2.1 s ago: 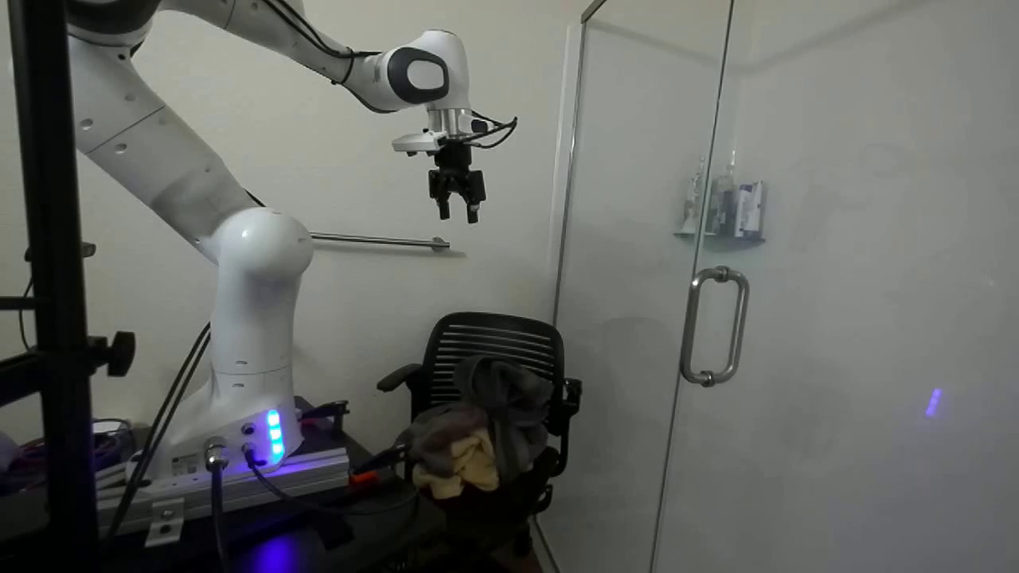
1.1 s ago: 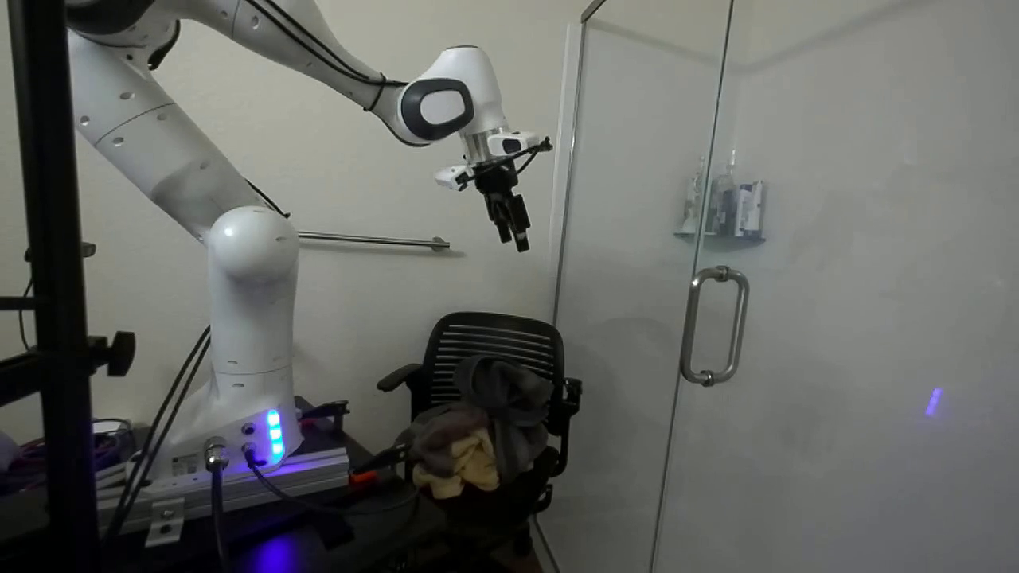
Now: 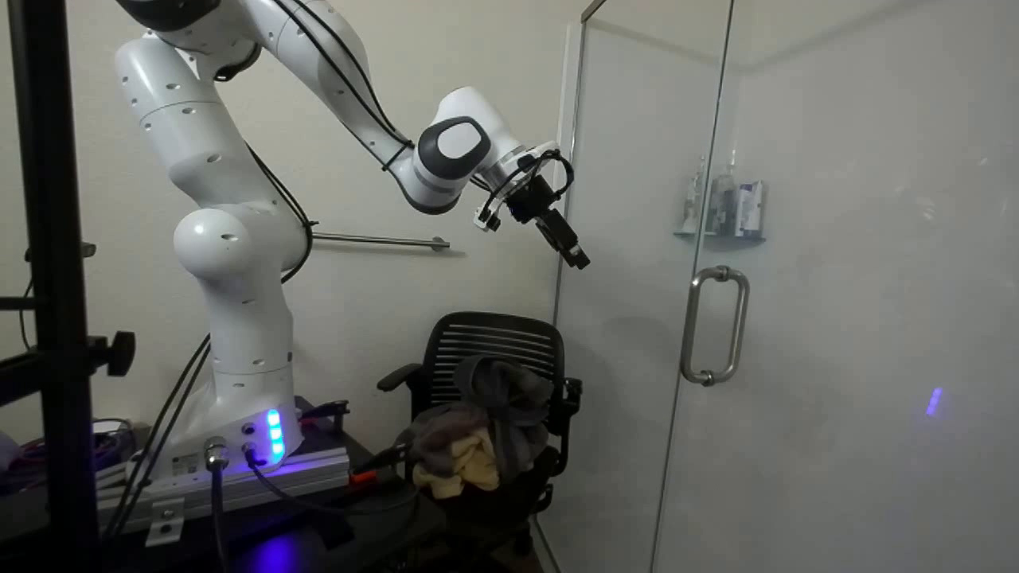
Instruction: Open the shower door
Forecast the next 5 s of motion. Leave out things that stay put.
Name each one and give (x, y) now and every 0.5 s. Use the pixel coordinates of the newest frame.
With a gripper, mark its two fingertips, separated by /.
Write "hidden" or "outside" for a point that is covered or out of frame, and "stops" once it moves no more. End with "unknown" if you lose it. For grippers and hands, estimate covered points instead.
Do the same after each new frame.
gripper: (585, 264)/(575, 263) (592, 269)/(580, 270) (616, 282)/(593, 280) (641, 280)/(618, 279) (671, 289)/(648, 285) (698, 296)/(673, 292) (699, 299)/(675, 294) (693, 298)/(672, 289) (695, 295)/(673, 287) (707, 299)/(685, 290) (705, 302)/(690, 296)

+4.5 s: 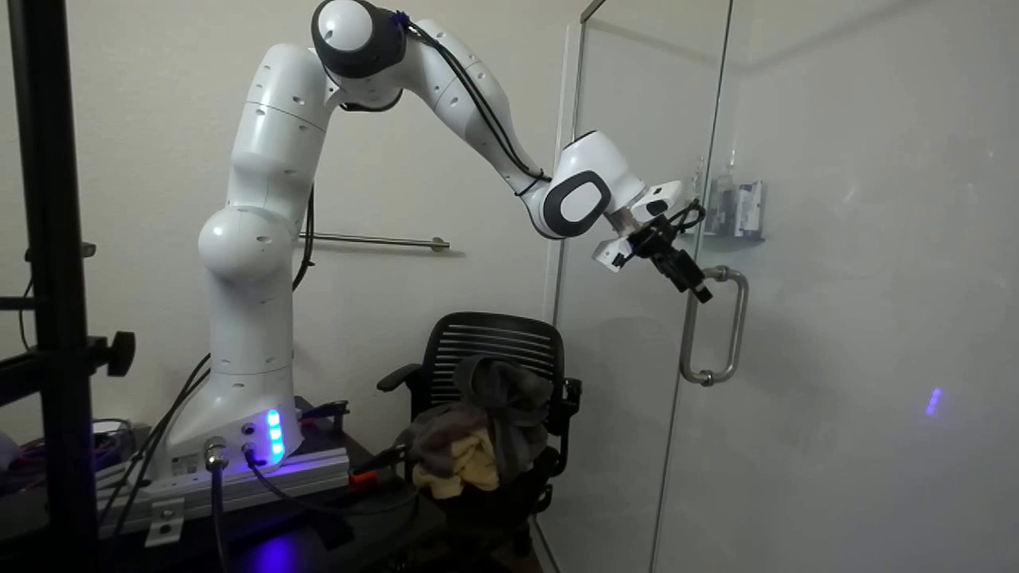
glass shower door with metal handle: (857, 294) (857, 294) (857, 294) (854, 294) (849, 294) (839, 294) (829, 293) (815, 293) (802, 293) (794, 293) (783, 292)
gripper: (707, 299)/(685, 290) (705, 302)/(690, 295) (696, 298)/(691, 296) (694, 298)/(688, 296) (682, 298)/(676, 296) (667, 297)/(661, 296) (645, 296)/(640, 296) (613, 297)/(610, 297) (588, 298)/(586, 299) (578, 298)/(576, 300) (554, 299)/(555, 303)

